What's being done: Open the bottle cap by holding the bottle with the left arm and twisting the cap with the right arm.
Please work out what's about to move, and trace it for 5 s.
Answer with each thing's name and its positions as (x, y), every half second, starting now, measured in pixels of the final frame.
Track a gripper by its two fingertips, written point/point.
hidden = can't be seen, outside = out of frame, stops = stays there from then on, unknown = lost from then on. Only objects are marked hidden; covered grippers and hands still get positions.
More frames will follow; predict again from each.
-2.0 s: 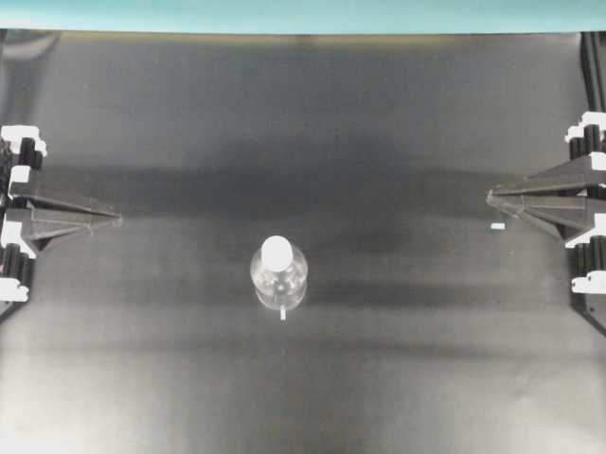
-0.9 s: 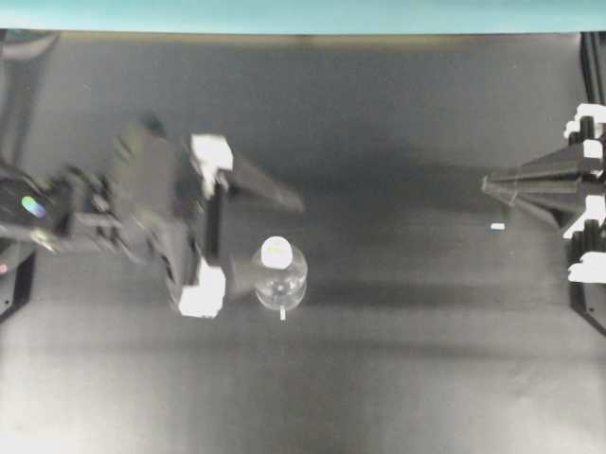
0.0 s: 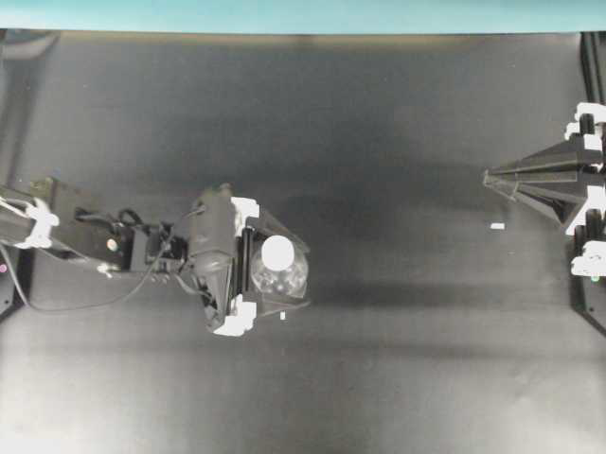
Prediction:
robot's left gripper: (322, 238)/(320, 303) (305, 257)/(303, 316) (304, 260)/(302, 312) (304, 261)/(302, 313) stops
robot's right gripper: (496, 183)/(496, 175) (490, 199)/(490, 192) (452, 234)/(454, 228) (360, 255)/(391, 209) (258, 242)/(307, 201) (251, 269)/(300, 226) (266, 265)/(291, 241) (271, 270)/(283, 238) (288, 261)/(277, 228) (284, 267)/(268, 236) (283, 275)/(266, 236)

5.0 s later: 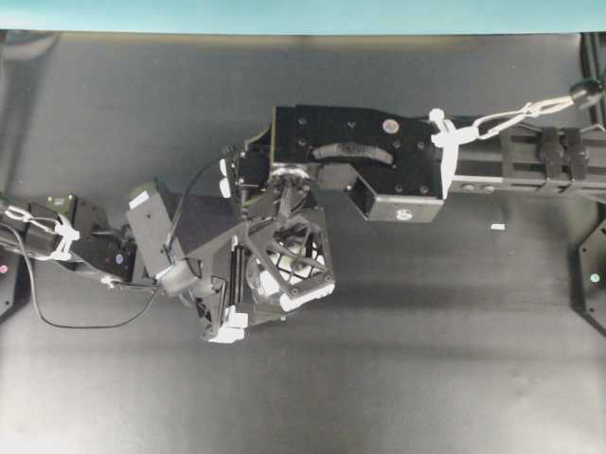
robot's right gripper: (283, 275)/(266, 236) (263, 268)/(260, 194) (249, 254)/(302, 203) (252, 288)/(298, 238) (260, 278)/(306, 231) (269, 271)/(294, 245) (273, 273)/(289, 243) (283, 275)/(278, 241) (288, 271)/(273, 241) stops

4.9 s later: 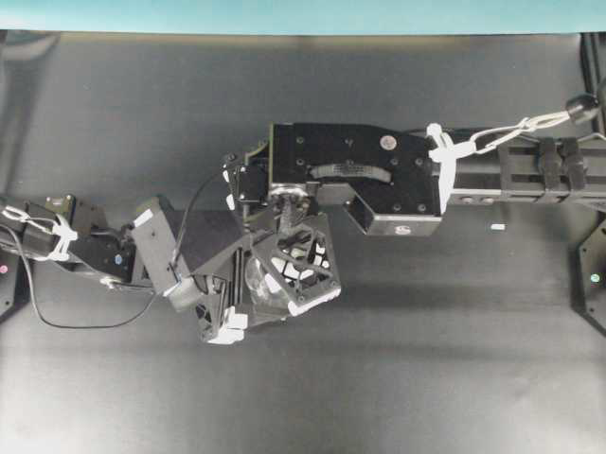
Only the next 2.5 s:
robot's left gripper: (300, 265)/(297, 317) (300, 265)/(297, 317) (299, 265)/(297, 317) (301, 261)/(298, 320) (298, 255)/(295, 317) (301, 248)/(298, 312)
robot's right gripper: (288, 273)/(273, 242) (294, 283)/(267, 224) (327, 270)/(312, 201) (362, 299)/(359, 228) (419, 305)/(413, 234) (490, 290)/(474, 218)

